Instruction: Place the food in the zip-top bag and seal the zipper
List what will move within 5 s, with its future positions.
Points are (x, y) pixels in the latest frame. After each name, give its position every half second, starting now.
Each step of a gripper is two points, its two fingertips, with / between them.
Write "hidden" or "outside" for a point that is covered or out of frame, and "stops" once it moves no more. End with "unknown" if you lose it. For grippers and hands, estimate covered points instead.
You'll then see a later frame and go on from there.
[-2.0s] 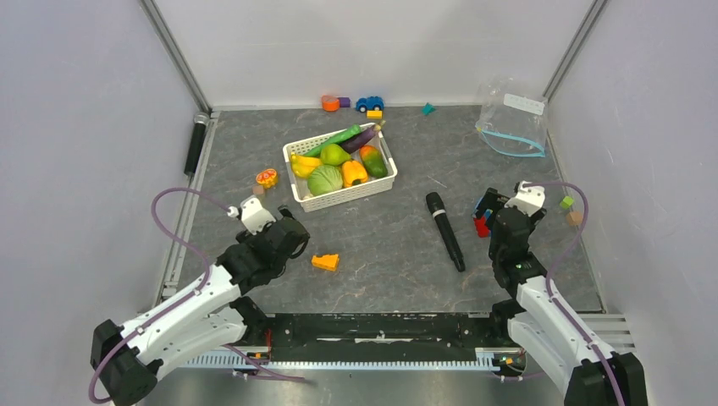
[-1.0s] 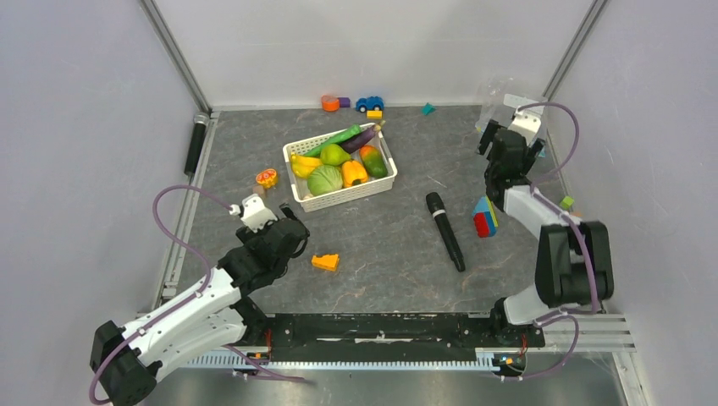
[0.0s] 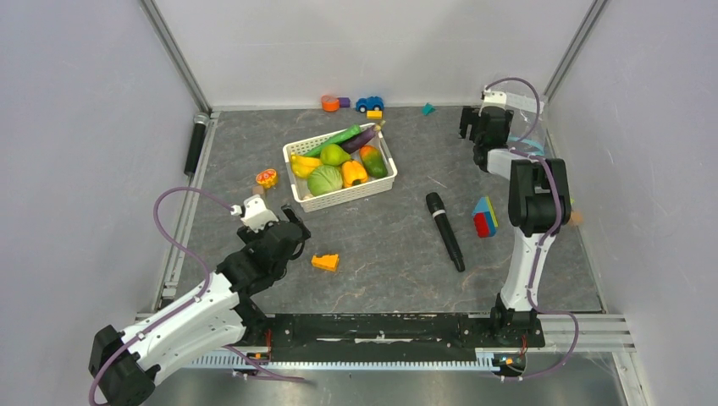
clear zip-top bag with blue zipper: (513, 119) (516, 117) (522, 100) (475, 110) (433, 151) (415, 155) (423, 162) (428, 182) (427, 199) (416, 196) (409, 190)
black microphone: (444, 230) (444, 230) (444, 230) (444, 230) (444, 230) (442, 232) (440, 234) (438, 236) (432, 238) (418, 245) (402, 254)
left gripper: (249, 221)/(285, 205) (249, 221)/(285, 205) (254, 218)/(292, 205) (325, 203)/(352, 219) (395, 224)/(411, 238) (397, 207)/(411, 217) (395, 210)/(398, 214) (386, 212)/(389, 216) (381, 217)/(385, 221) (385, 220)/(388, 224) (377, 217)/(380, 222)
right gripper: (462, 135)/(495, 135) (475, 130)/(487, 128) (483, 130)/(491, 130) (457, 157)/(462, 161) (425, 176)/(428, 184) (410, 182)/(414, 189) (411, 187)/(417, 197) (415, 198)/(416, 218) (426, 195)/(407, 229) (419, 200)/(414, 224) (428, 203)/(429, 219)

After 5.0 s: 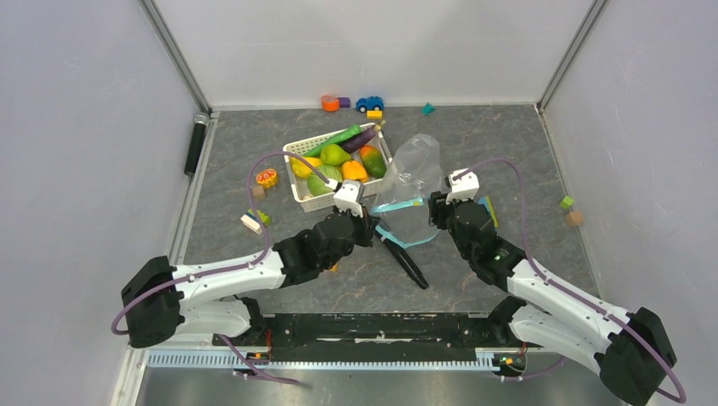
clear zip-top bag with blue zipper: (408, 190) (413, 182) (423, 193) (422, 193) (412, 191) (417, 193) (418, 196) (418, 196) (417, 197) (415, 197) (406, 199)
green cabbage: (324, 179) (324, 179) (324, 179) (324, 179) (324, 179) (325, 179) (329, 178) (324, 176) (341, 185) (380, 204) (391, 210)
black microphone: (401, 256) (381, 263) (366, 277) stops
left gripper: (375, 216)/(378, 221) (367, 209)/(370, 214) (397, 195)/(411, 223) (359, 183)/(379, 197) (307, 161)/(333, 160) (317, 164)/(335, 174) (322, 167)/(334, 176) (318, 168)/(325, 176) (335, 179)/(340, 185) (373, 197)/(377, 201) (386, 202)/(389, 206)
right gripper: (431, 203)/(432, 219) (440, 209)/(441, 220) (432, 202)/(435, 212) (429, 191)/(432, 200) (424, 178)/(428, 187) (430, 177)/(433, 186) (428, 178)/(431, 187) (427, 179)/(431, 188) (427, 182)/(430, 191) (425, 187)/(428, 195) (419, 196)/(421, 203)

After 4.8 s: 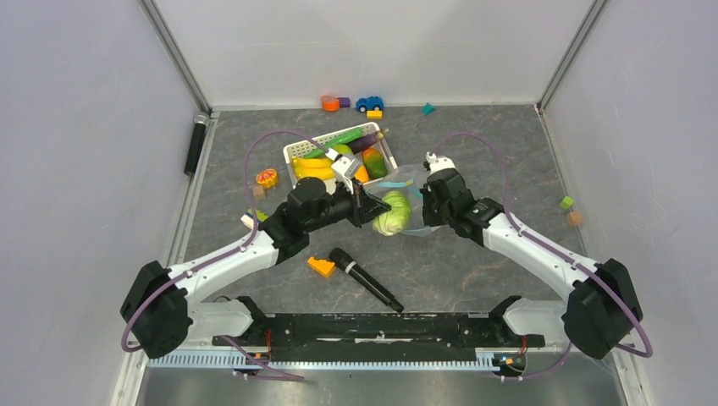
green cabbage: (392, 212) (388, 204) (385, 199) (382, 197) (389, 203) (409, 215) (413, 214) (414, 213) (421, 213) (428, 213) (434, 213)
left gripper: (387, 204)/(390, 209) (385, 196)/(387, 201) (383, 190)/(385, 194) (377, 190)/(379, 195) (385, 190)/(392, 202) (392, 185)/(409, 207) (349, 163)/(367, 168) (323, 144)/(341, 142) (325, 144)/(343, 142) stops
right gripper: (422, 190)/(424, 199) (413, 210)/(415, 214) (405, 214)/(408, 219) (406, 212)/(410, 216) (408, 210)/(412, 215) (416, 208)/(419, 212) (425, 204)/(428, 209) (429, 203)/(432, 209) stops

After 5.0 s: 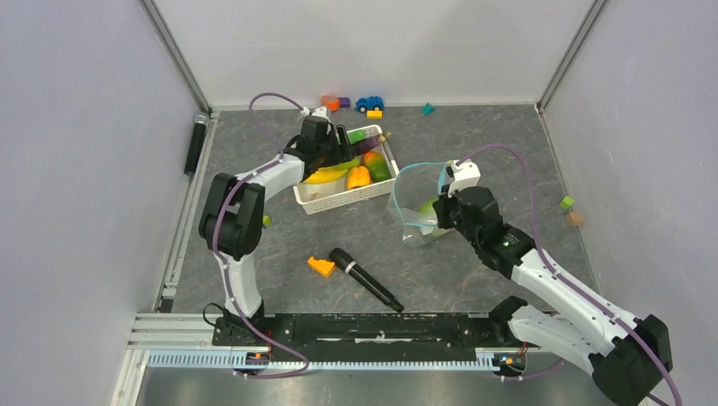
green pear: (337, 150) (358, 159) (381, 167) (410, 196) (416, 199) (413, 207) (412, 212) (412, 211) stops
left gripper: (330, 146)/(347, 142) (350, 148)/(368, 155) (371, 153)/(391, 170) (403, 184)/(420, 207) (418, 184)/(428, 206) (426, 183)/(433, 206) (425, 179)/(432, 202) (387, 155)/(399, 174) (358, 138)/(366, 165) (361, 154)/(367, 179) (351, 182)/(368, 179)

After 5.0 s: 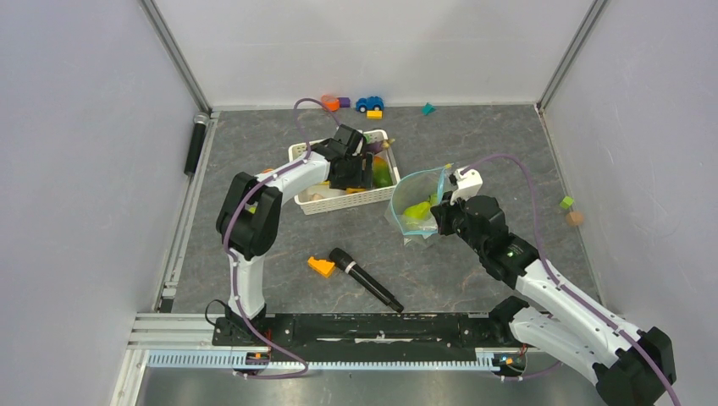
orange bell pepper: (356, 179) (356, 179) (353, 160) (374, 172) (407, 198) (416, 203) (414, 204) stops
left gripper: (351, 183)/(368, 179) (351, 183)/(367, 179) (348, 151)/(362, 167) (363, 158)/(380, 186) (391, 187)/(408, 215) (401, 189)/(415, 215) (396, 183)/(410, 209) (391, 177)/(405, 202) (386, 171)/(400, 195) (379, 168)/(393, 187) (372, 165)/(385, 180)

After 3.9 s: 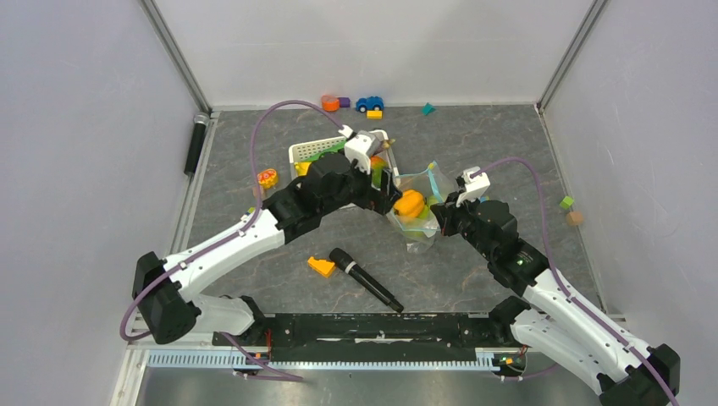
purple eggplant: (363, 151) (363, 153) (362, 155) (361, 157) (361, 159) (360, 161) (359, 163) (363, 166) (370, 170) (378, 174) (385, 178)
yellow bananas: (321, 173) (322, 175) (322, 178) (323, 181) (324, 183) (324, 186) (325, 188) hidden hidden hidden hidden
left gripper: (387, 172)/(401, 196) (380, 168)/(393, 188) (373, 165)/(386, 181) (366, 162)/(379, 173) (359, 159)/(372, 165) (352, 156)/(365, 157) (345, 153)/(358, 149) (348, 153)/(360, 149) (358, 156)/(371, 156) (368, 159)/(382, 162) (378, 162)/(392, 169)

